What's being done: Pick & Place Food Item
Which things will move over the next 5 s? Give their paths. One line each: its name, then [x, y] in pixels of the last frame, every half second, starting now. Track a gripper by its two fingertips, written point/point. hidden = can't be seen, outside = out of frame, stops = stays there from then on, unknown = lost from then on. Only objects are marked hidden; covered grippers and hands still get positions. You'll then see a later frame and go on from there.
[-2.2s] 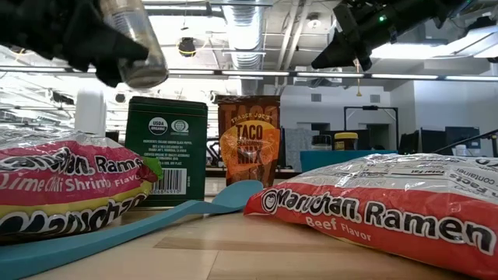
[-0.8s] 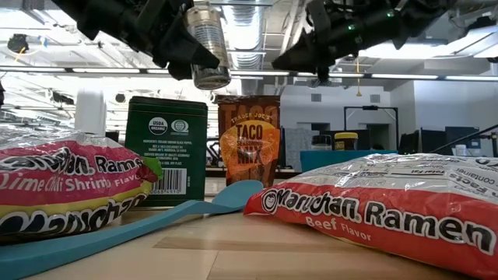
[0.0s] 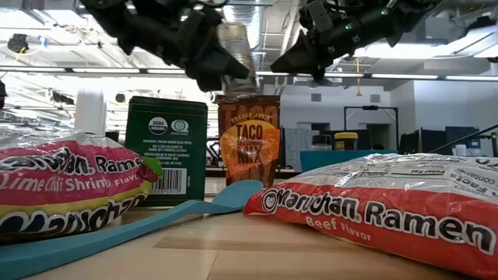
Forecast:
robot's right gripper: [271, 69]/[271, 70] [272, 71]/[272, 71] [268, 58]/[269, 66] [267, 35]/[265, 59] [255, 36]/[256, 60] [240, 33]/[243, 58] [223, 42]/[230, 66] [223, 39]/[229, 61] [224, 39]/[228, 59] [224, 39]/[228, 59] [225, 45]/[229, 63]

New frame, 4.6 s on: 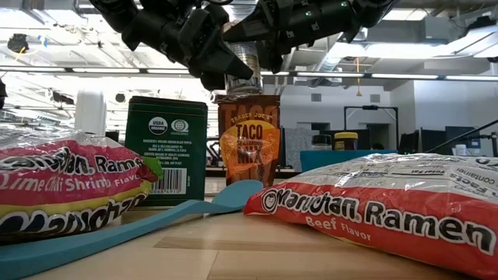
clear spice jar: [241, 59] [244, 64] [264, 63] [293, 71] [334, 90] [362, 109] [372, 121] [375, 129] [376, 137] [371, 145] [372, 152]
robot's left gripper: [252, 88]/[252, 75] [250, 93]/[250, 76] [238, 81]/[237, 64] [238, 76]/[238, 60] [242, 68]/[243, 51] [243, 67]/[243, 50] stops
robot's right gripper: [224, 39]/[228, 59] [226, 47]/[230, 66] [234, 54]/[240, 69] [273, 57]/[283, 66] [316, 78]/[329, 84] [342, 95]/[359, 99] [357, 110]/[376, 114] [362, 116]/[381, 121] [358, 124]/[378, 128] [355, 134]/[375, 138] [355, 142]/[376, 143]

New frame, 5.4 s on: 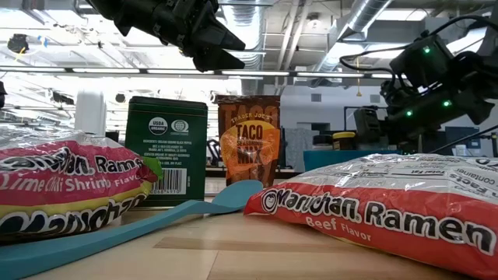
robot's left gripper: [244, 65]/[245, 48] [244, 65]/[245, 48] [244, 65]/[245, 48] [244, 65]/[245, 48] [244, 65]/[245, 48] [244, 65]/[245, 48] [244, 65]/[245, 48] [234, 79]/[233, 55] [218, 96]/[209, 73] [219, 91]/[211, 78] [227, 113]/[225, 110]
robot's right gripper: [355, 141]/[376, 143] [355, 143]/[375, 145] [351, 145]/[373, 147] [351, 144]/[372, 145] [348, 128]/[369, 132] [347, 90]/[363, 99] [350, 60]/[354, 72] [351, 63]/[354, 71] stops

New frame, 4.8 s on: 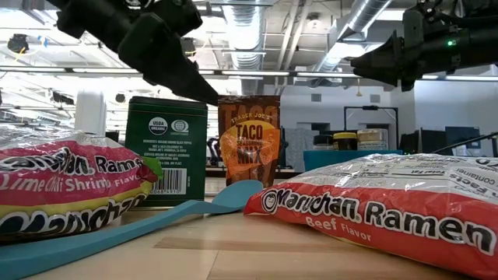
taco seasoning mix pouch: [249, 142] [249, 142] [249, 142] [249, 142] [249, 143] [254, 137] [272, 111] [283, 96] [290, 87] stops
robot's left gripper: [222, 105]/[219, 100] [233, 118]/[233, 115] [233, 128]/[238, 125] [237, 126]/[238, 122] [237, 124]/[238, 123] [242, 117]/[242, 117] [257, 97]/[257, 97] [271, 79]/[271, 79] [275, 71]/[275, 71] stops
robot's right gripper: [351, 64]/[353, 71] [351, 65]/[353, 72] [351, 65]/[353, 72] [351, 65]/[353, 72] [351, 65]/[353, 72] [352, 63]/[354, 71] [347, 53]/[346, 62] [326, 57]/[326, 65] [312, 50]/[311, 60] [299, 50]/[299, 60] [299, 54]/[299, 59]

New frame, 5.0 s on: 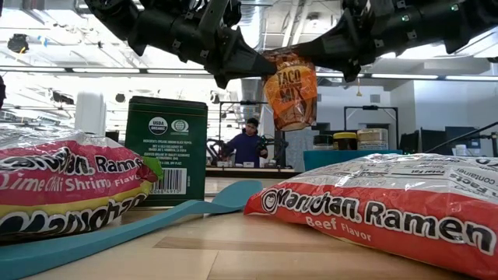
taco seasoning mix pouch: [290, 87] [290, 87] [290, 87] [291, 88] [292, 91] [298, 91] [309, 94] [315, 111] [321, 120] [327, 126] [333, 133]
robot's left gripper: [276, 70]/[276, 70] [276, 70]/[276, 70] [276, 70]/[276, 70] [275, 71]/[276, 68] [274, 76]/[277, 67] [260, 73]/[261, 63] [244, 58]/[244, 49] stops
robot's right gripper: [299, 54]/[299, 59] [299, 56]/[299, 56] [300, 57]/[300, 57] [300, 57]/[300, 57] [300, 58]/[300, 58] [303, 62]/[303, 62] [316, 61]/[316, 61] [319, 87]/[319, 87] [327, 105]/[327, 105] [329, 97]/[329, 97] [335, 109]/[335, 109]

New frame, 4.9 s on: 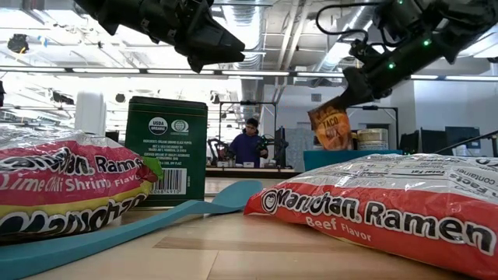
taco seasoning mix pouch: [332, 131] [334, 137] [335, 140] [337, 142] [337, 147] [338, 151] [341, 152] [343, 153] stops
robot's right gripper: [334, 107]/[334, 107] [337, 115]/[337, 115] [337, 116]/[337, 116] [340, 120]/[340, 120] [337, 124]/[337, 124] [337, 133]/[337, 133] [337, 132]/[337, 132] [335, 133]/[339, 132] [336, 124]/[339, 124] [340, 84]/[344, 86] [343, 63]/[345, 66]

